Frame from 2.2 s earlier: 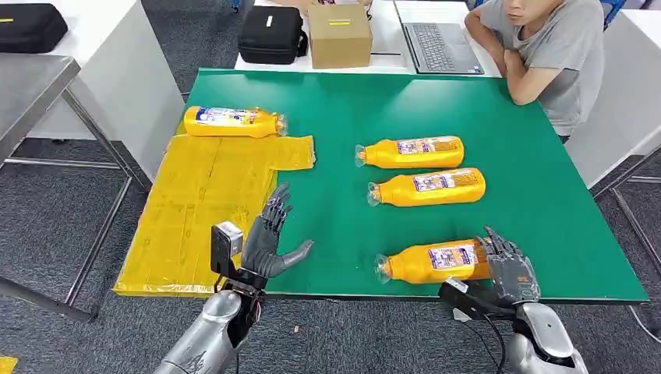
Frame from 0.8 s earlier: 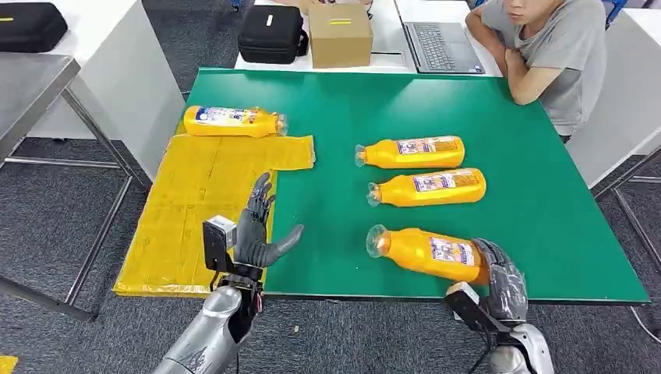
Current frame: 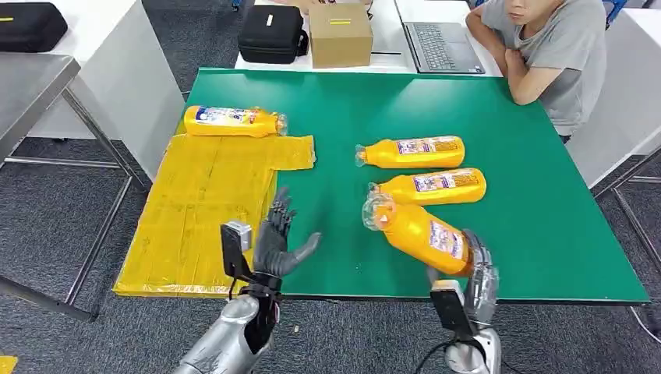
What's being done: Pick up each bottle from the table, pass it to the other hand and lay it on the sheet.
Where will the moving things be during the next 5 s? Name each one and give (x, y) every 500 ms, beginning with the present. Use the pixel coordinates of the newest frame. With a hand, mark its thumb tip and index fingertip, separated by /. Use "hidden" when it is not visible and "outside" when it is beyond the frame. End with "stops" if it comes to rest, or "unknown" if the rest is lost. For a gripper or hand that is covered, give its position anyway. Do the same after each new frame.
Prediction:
orange juice bottle: (422, 237) (407, 219) (396, 216) (378, 223) (376, 224) (377, 211) (361, 210) (361, 216) (359, 220) (352, 220) (348, 219)
left robot hand: (318, 235)/(286, 188) (347, 258)/(320, 201) (362, 269)/(337, 207) (370, 267)/(340, 209) (382, 273)/(351, 219) (383, 270)/(352, 209) (377, 263)/(343, 205) (376, 257)/(340, 205) (379, 250)/(339, 204) (378, 244)/(337, 204) (375, 238)/(336, 205)
right robot hand: (430, 268)/(463, 230) (408, 256)/(445, 220) (396, 253)/(431, 217) (378, 258)/(412, 222) (377, 258)/(410, 222) (374, 247)/(409, 213) (361, 245)/(394, 209) (362, 250)/(394, 214) (361, 254)/(393, 217) (352, 257)/(386, 217) (345, 260)/(382, 218)

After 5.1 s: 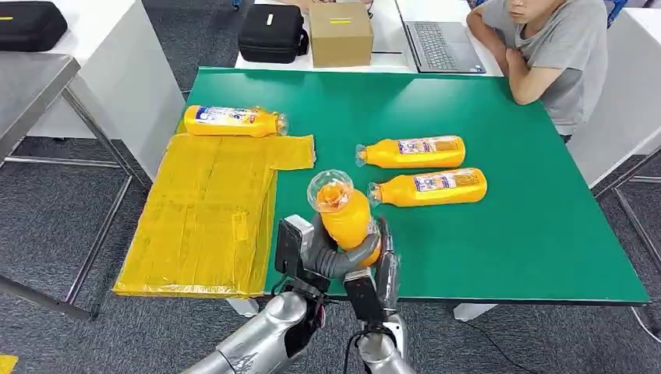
orange juice bottle: (347, 219) (350, 216) (319, 213) (286, 208) (253, 200) (228, 206) (212, 216) (218, 217) (242, 214) stops
left robot hand: (375, 237)/(336, 206) (381, 237)/(343, 207) (342, 233)/(307, 198) (298, 226)/(277, 187) (255, 219)/(256, 175) (238, 227)/(244, 185) (224, 234)/(231, 196) (230, 235)/(238, 197) (248, 231)/(256, 192) stops
right robot hand: (344, 260)/(381, 218) (336, 264)/(381, 216) (332, 267)/(380, 221) (330, 270)/(379, 226) (330, 272)/(379, 229) stops

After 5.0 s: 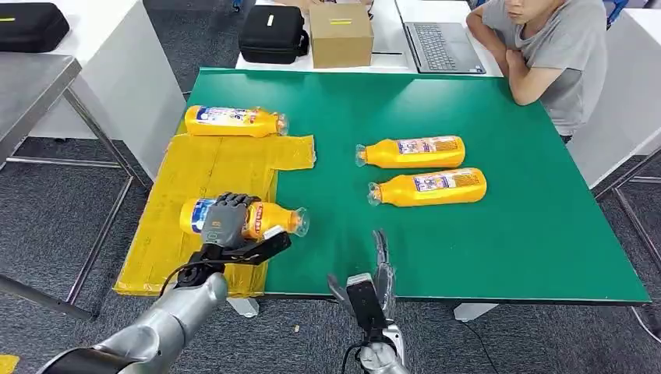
orange juice bottle: (241, 218) (243, 220) (246, 222) (253, 224) (260, 226) (266, 227) stops
left robot hand: (249, 236)/(257, 197) (251, 238)/(260, 200) (255, 240)/(264, 201) (264, 244)/(270, 200) (273, 247)/(276, 198) (288, 247)/(284, 196) (305, 242)/(295, 188) (307, 232)/(292, 176) (299, 222)/(269, 167) (290, 211)/(247, 158) (288, 214)/(242, 163)
right robot hand: (330, 276)/(377, 232) (332, 276)/(378, 232) (333, 276)/(379, 232) (334, 275)/(380, 231) (335, 274)/(380, 231) (335, 273)/(379, 230) (336, 274)/(380, 230) (345, 271)/(391, 228) (362, 260)/(413, 218) (379, 250)/(436, 209) (436, 258)/(502, 210)

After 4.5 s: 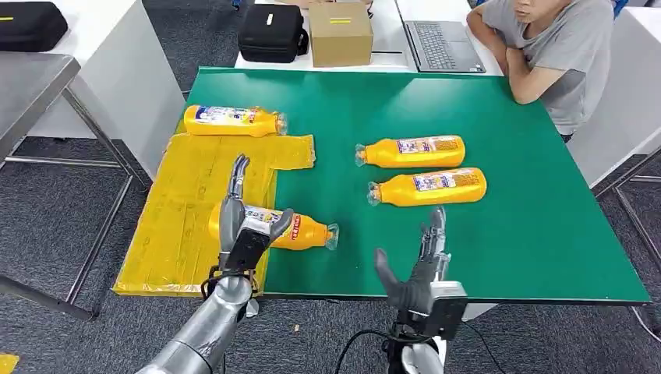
orange juice bottle: (271, 227) (271, 227) (271, 227) (271, 227) (258, 200) (246, 172) (233, 145) stops
orange juice bottle: (430, 187) (430, 187) (430, 187) (430, 187) (431, 214) (433, 240) (435, 267) (438, 263) (437, 259) stops
left robot hand: (290, 211)/(247, 158) (288, 214)/(242, 163) (280, 214)/(229, 167) (291, 224)/(244, 173) (289, 229)/(239, 177) (287, 233)/(234, 181) (285, 238)/(229, 186) (275, 239)/(217, 190) (277, 231)/(218, 180) (277, 222)/(217, 168) (269, 219)/(210, 166)
right robot hand: (379, 250)/(436, 209) (436, 258)/(502, 210) (470, 275)/(511, 213) (467, 268)/(512, 220) (444, 264)/(500, 222) (421, 261)/(488, 225) (399, 258)/(475, 227) (377, 260)/(450, 224) (370, 264)/(438, 224) (367, 266)/(431, 222) (390, 258)/(456, 213)
human hand on the left: outside outside outside (473, 49)/(464, 53) (410, 85)/(397, 87) (346, 122)/(331, 121) (283, 159)/(264, 155) (395, 114)/(379, 114) (458, 112)/(446, 113) (499, 101)/(492, 105) (521, 74)/(516, 80)
human hand on the right: (514, 52)/(507, 53) (514, 52)/(507, 53) (519, 48)/(510, 46) (513, 6)/(499, 3) (502, 82)/(494, 92) (491, 158)/(490, 180) (479, 233)/(485, 269) (478, 239)/(490, 276) (492, 168)/(494, 195) (509, 83)/(500, 93) (524, 62)/(516, 67)

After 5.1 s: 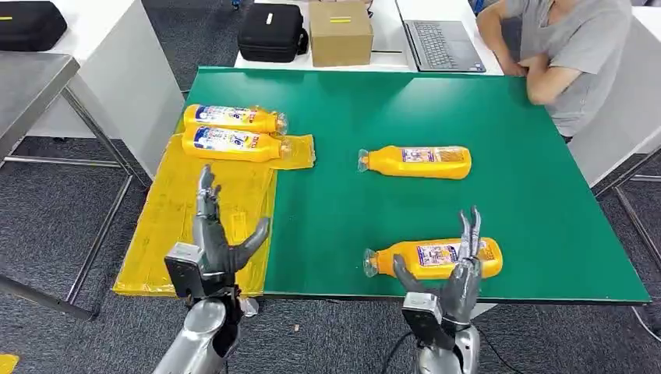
left robot hand: (266, 219)/(208, 166) (252, 216)/(192, 166) (245, 211)/(185, 162) (250, 207)/(193, 160) (254, 207)/(200, 160) (258, 203)/(204, 155) (262, 199)/(208, 150) (265, 189)/(211, 140) (266, 178)/(214, 128) (273, 177)/(223, 128) (280, 177)/(232, 128)
right robot hand: (397, 256)/(463, 212) (415, 277)/(454, 227) (429, 277)/(446, 223) (435, 256)/(444, 200) (442, 251)/(450, 194) (446, 250)/(456, 192) (450, 249)/(462, 190) (471, 255)/(477, 193) (496, 262)/(496, 196) (483, 265)/(479, 201) (470, 268)/(462, 207)

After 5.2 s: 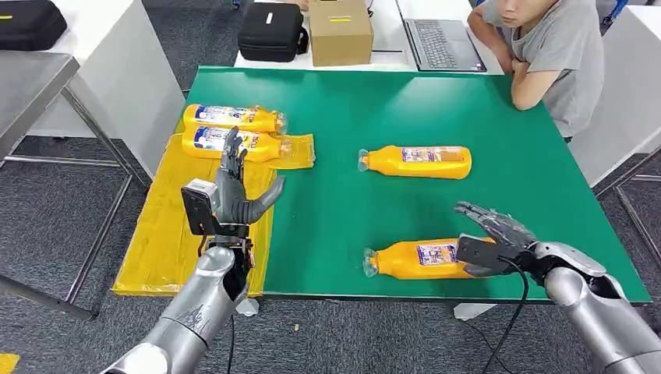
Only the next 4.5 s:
left robot hand: (283, 177)/(236, 128) (287, 175)/(242, 126) (290, 174)/(247, 125) (293, 173)/(252, 124) (295, 173)/(256, 125) (298, 174)/(259, 126) (302, 175)/(264, 126) (305, 176)/(267, 127) stops
right robot hand: (465, 269)/(455, 209) (460, 269)/(447, 209) (465, 262)/(447, 204) (473, 255)/(450, 197) (467, 258)/(446, 203) (467, 266)/(443, 212) (467, 276)/(441, 221) (468, 282)/(440, 228) (466, 288)/(438, 236) (465, 292)/(436, 243)

